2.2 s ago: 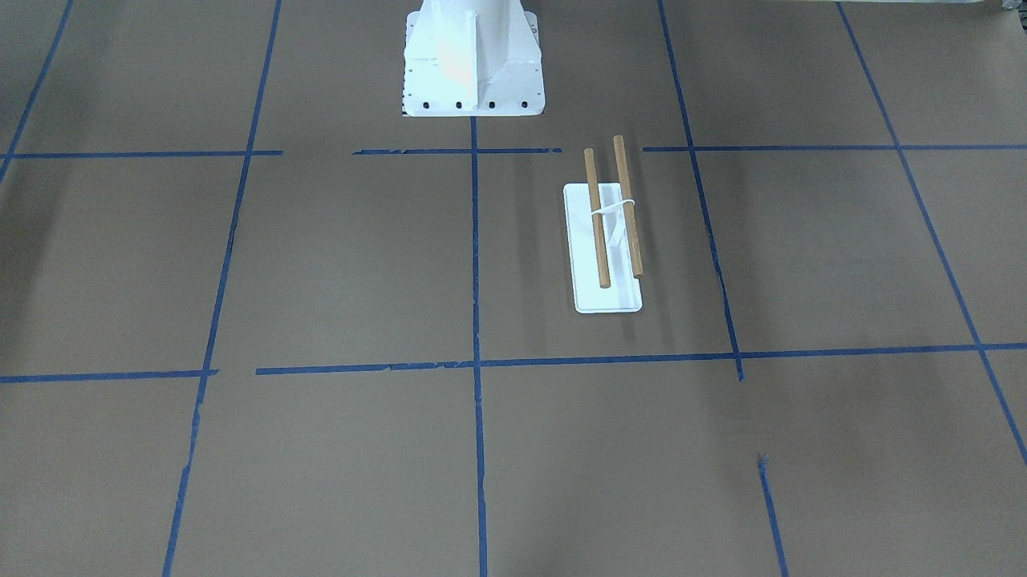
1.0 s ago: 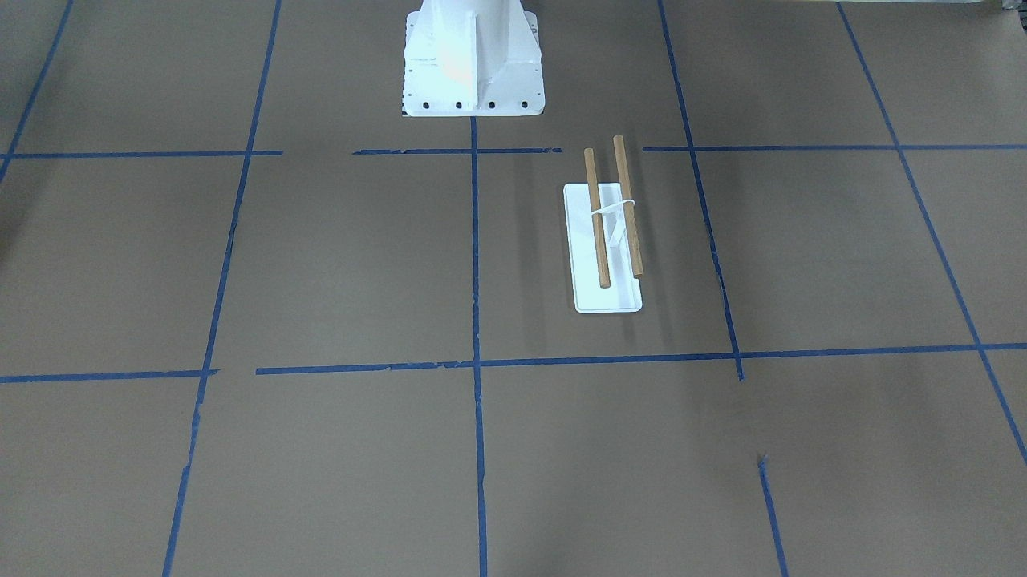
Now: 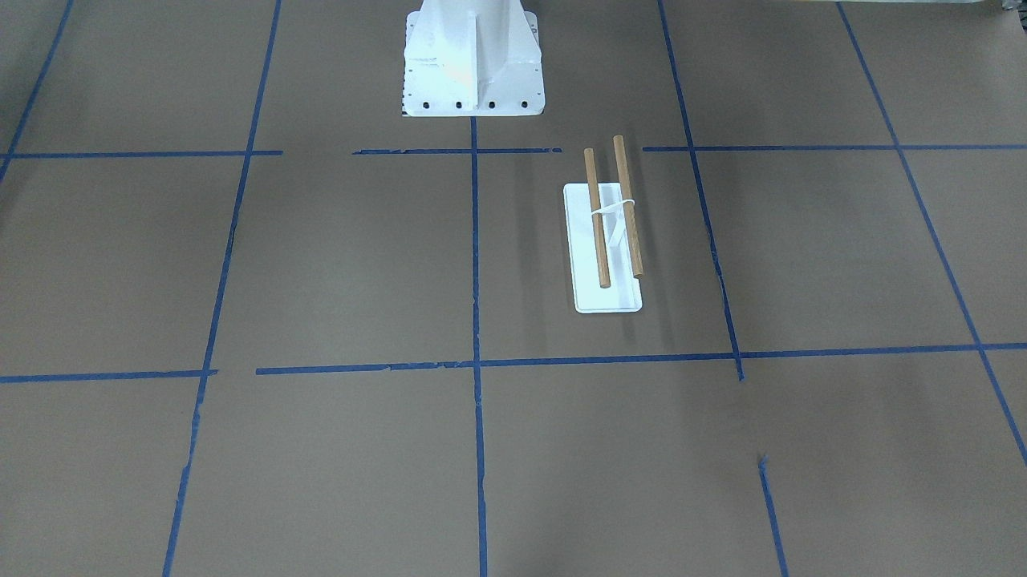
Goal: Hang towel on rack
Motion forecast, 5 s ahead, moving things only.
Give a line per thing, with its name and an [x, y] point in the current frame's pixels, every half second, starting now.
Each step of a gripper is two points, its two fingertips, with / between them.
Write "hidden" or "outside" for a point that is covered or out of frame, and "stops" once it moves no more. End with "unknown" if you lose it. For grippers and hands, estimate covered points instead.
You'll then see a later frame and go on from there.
purple towel: hidden hidden hidden hidden hidden hidden [413, 297] [436, 273] [459, 249] [476, 230] [474, 229]
robot's left gripper: outside outside outside outside outside [996, 311]/[928, 291] [829, 288]/[782, 260] [675, 252]/[638, 226] [564, 244]/[523, 219] [542, 248]/[502, 226] [528, 247]/[491, 227]
robot's right gripper: outside outside outside outside [35, 402]/[27, 405] [288, 342]/[282, 346] [426, 259]/[421, 263] [465, 222]/[460, 226] [477, 212]/[472, 216] [479, 204]/[475, 208] [481, 201]/[476, 205]

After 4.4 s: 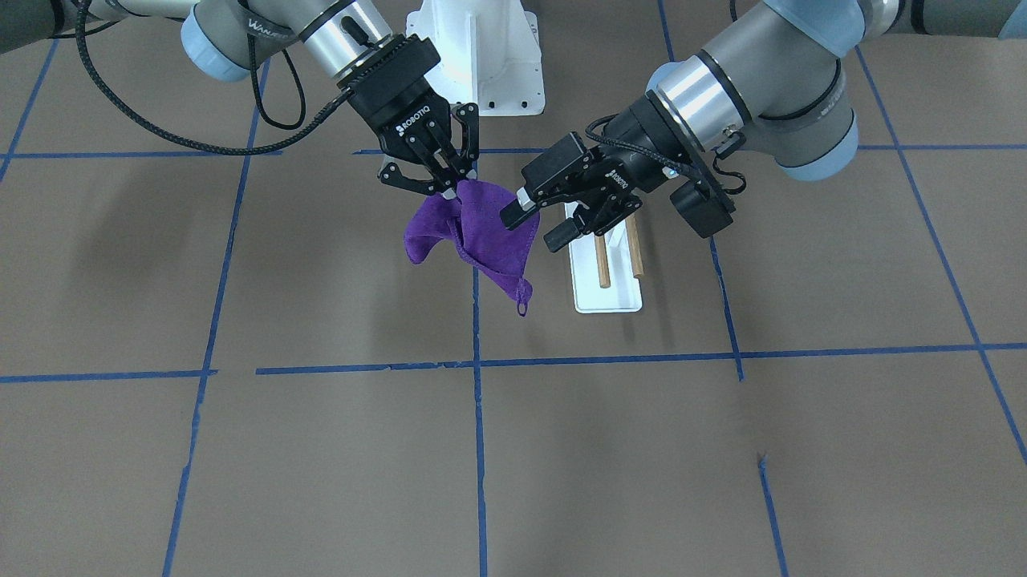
purple towel: [477, 231] [474, 229] [472, 227] [471, 227] [470, 226] [469, 224] [469, 223] [486, 247] [503, 272] [517, 273] [526, 249]
robot's left gripper: [545, 247]/[504, 224] [531, 248]/[493, 228] [522, 247]/[490, 231] [525, 249]/[492, 232] [524, 249]/[491, 233] [516, 246]/[488, 232] [504, 241]/[496, 237] [501, 237]/[500, 236] [501, 237]/[500, 236] [501, 223]/[500, 223] [528, 192]/[527, 192]
robot's right gripper: [479, 206]/[475, 210] [480, 202]/[475, 206] [481, 201]/[476, 205] [481, 199]/[476, 203] [480, 199]/[476, 203] [480, 199]/[475, 203] [479, 197]/[474, 201] [477, 192]/[470, 198] [476, 156]/[422, 199] [419, 157]/[354, 201] [273, 198]/[191, 233]

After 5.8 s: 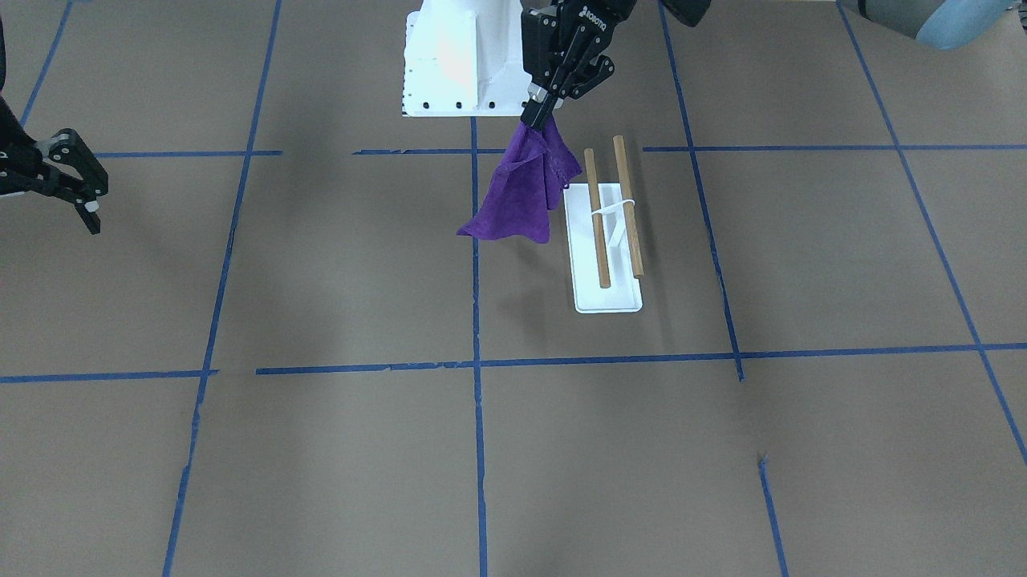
purple towel: [523, 189] [558, 186] [593, 183] [623, 197] [623, 207] [613, 214] [605, 220] stops
robot's left gripper: [530, 129]/[529, 128] [568, 138]/[567, 138] [644, 139]/[643, 139] [698, 167]/[697, 168] [737, 209]/[736, 210] [750, 229]/[746, 231] [757, 221]/[717, 238] [791, 221]/[728, 239] [869, 241]/[795, 251] [972, 262]/[891, 255] outside/[1025, 237]
robot's right gripper: [93, 231]/outside [27, 231]/outside [16, 235]/outside [14, 232]/outside [13, 231]/outside [13, 230]/outside [4, 229]/outside outside outside outside outside

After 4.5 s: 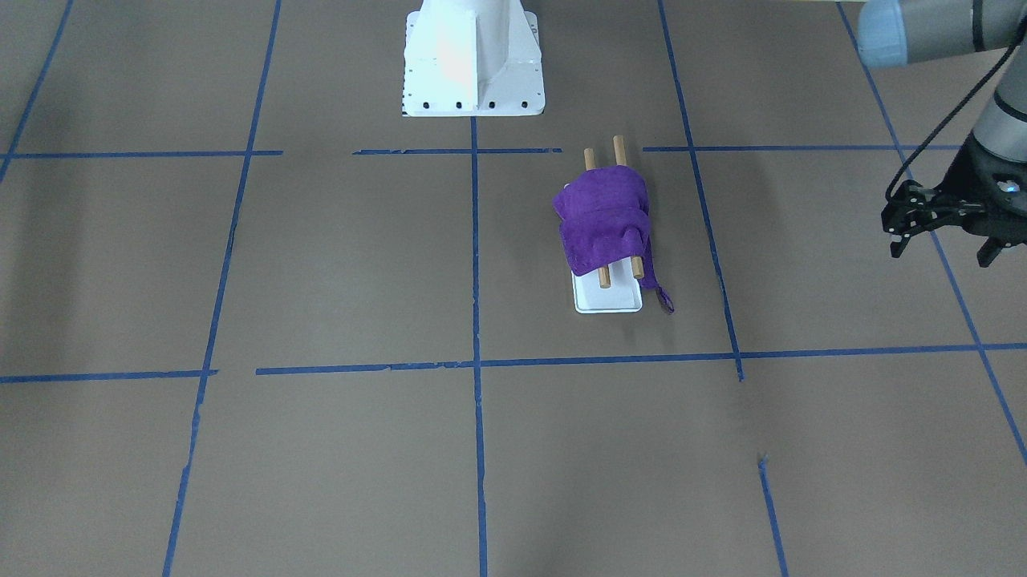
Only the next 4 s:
robot's left gripper: [976, 262]/[895, 254] outside outside outside outside stops

